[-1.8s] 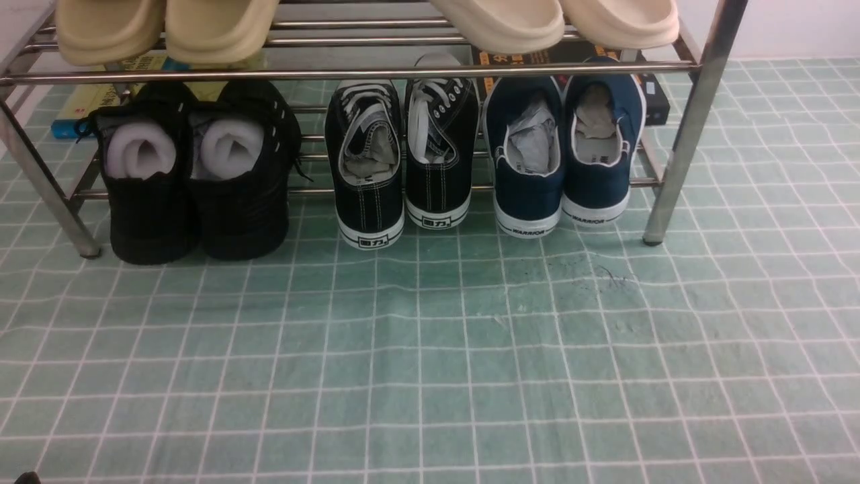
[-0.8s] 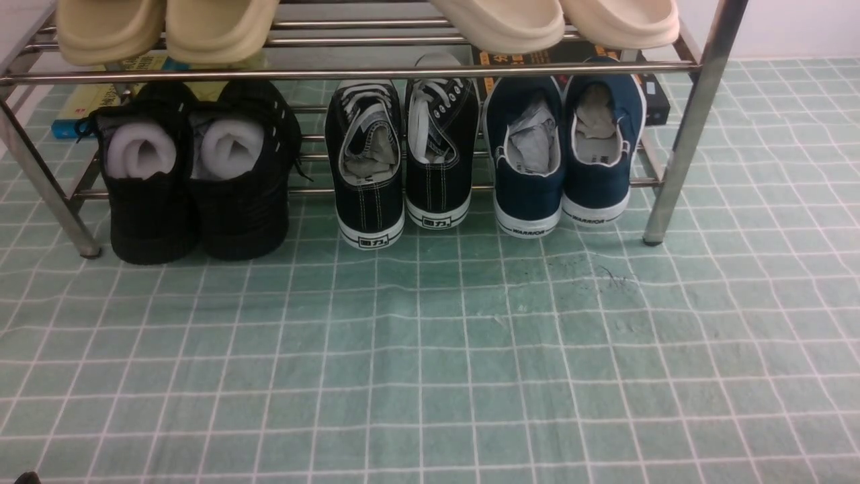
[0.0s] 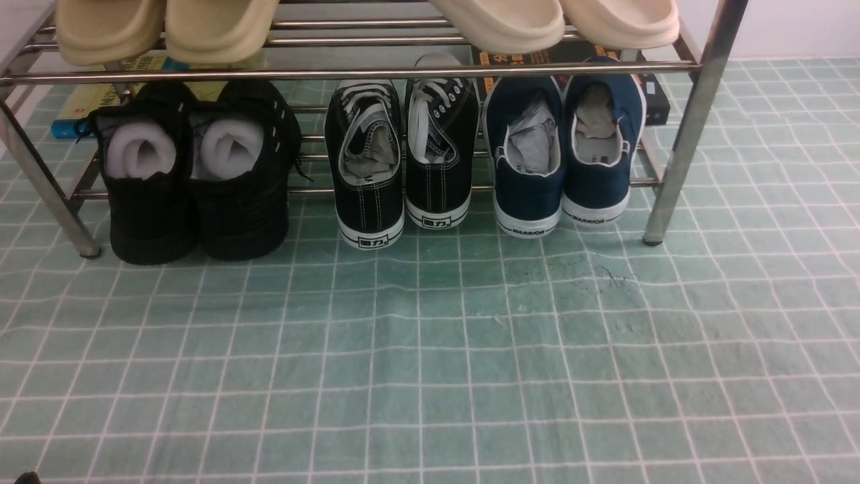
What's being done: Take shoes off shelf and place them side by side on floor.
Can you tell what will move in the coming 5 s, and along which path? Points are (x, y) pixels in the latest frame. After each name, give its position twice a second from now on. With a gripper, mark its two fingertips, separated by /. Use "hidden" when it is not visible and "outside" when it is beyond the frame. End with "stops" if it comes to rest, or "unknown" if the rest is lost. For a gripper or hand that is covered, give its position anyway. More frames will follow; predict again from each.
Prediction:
navy slip-on shoe: (525, 152) (525, 152) (525, 152) (525, 152) (531, 152) (536, 167) (555, 244) (522, 351) (490, 362) (486, 337) (479, 341)
robot's right gripper: outside (702, 353)/(704, 353) (534, 193)/(550, 187) (485, 173)/(526, 154) (504, 177)/(509, 174) (512, 173)/(517, 171) (530, 201)/(536, 198) (506, 450)/(512, 444) (459, 387)/(465, 383) (463, 365)/(469, 361) (442, 364)/(449, 360)

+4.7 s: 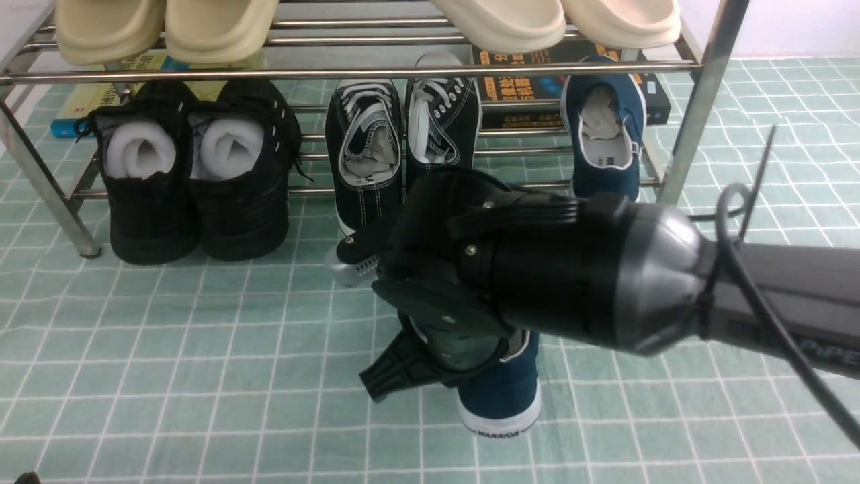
navy slip-on shoe: (484, 333) (476, 346) stops
navy slip-on shoe: (605, 142) (605, 142) (605, 142) (605, 142) (605, 142) (611, 149) (634, 186) (619, 246) (604, 294) (588, 324) (575, 350)
robot's right gripper: (460, 361)/(466, 357) (430, 368)/(447, 360) (459, 262)/(477, 249) (594, 172)/(600, 170) (559, 161)/(598, 149) (582, 177)/(585, 176) (619, 192)/(624, 191) (610, 335)/(614, 333) (582, 323)/(586, 322) (544, 351)/(548, 350) (533, 387)/(563, 383)

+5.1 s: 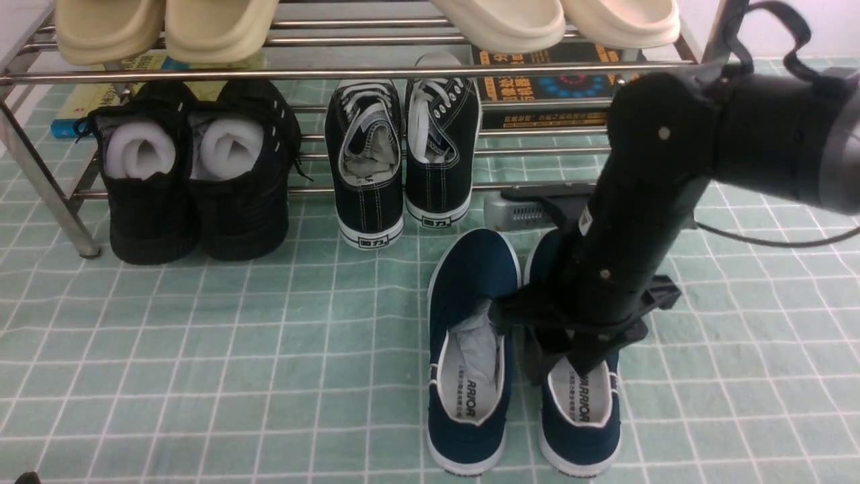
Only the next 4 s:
robot's right gripper: (529, 380)/(571, 374) (617, 241)/(633, 234) (772, 325)/(772, 325) (722, 365)/(722, 364) (723, 371)/(724, 370) outside outside stops

